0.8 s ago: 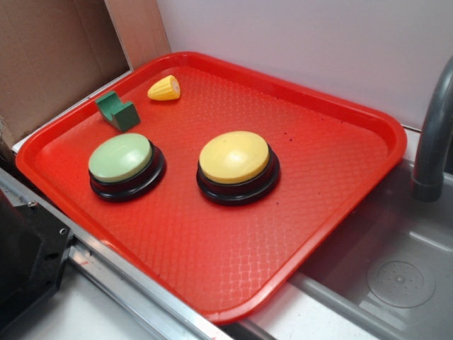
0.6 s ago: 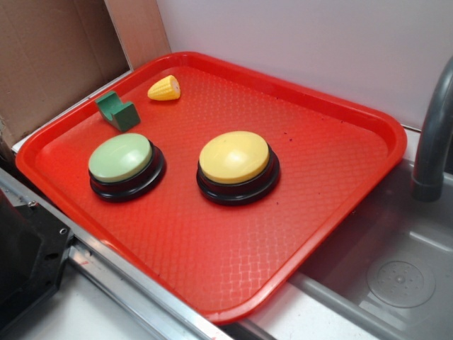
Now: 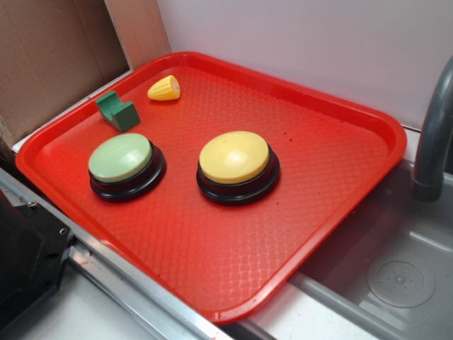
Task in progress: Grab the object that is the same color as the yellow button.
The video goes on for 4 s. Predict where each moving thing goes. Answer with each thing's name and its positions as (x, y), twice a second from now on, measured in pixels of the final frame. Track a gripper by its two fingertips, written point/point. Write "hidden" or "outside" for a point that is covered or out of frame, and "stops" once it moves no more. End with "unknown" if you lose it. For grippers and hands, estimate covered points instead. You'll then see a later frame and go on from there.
yellow toy corn piece: (165, 89) (165, 89) (165, 89) (165, 89) (165, 89) (171, 86) (174, 77) (171, 58) (170, 46)
robot's right gripper: outside (94, 24)/outside (145, 48)/(184, 16) (161, 68)/(190, 33) (159, 89)/(188, 58) (165, 98)/(191, 74) (166, 87)/(193, 68) (170, 64)/(208, 54) (160, 54)/(196, 55)

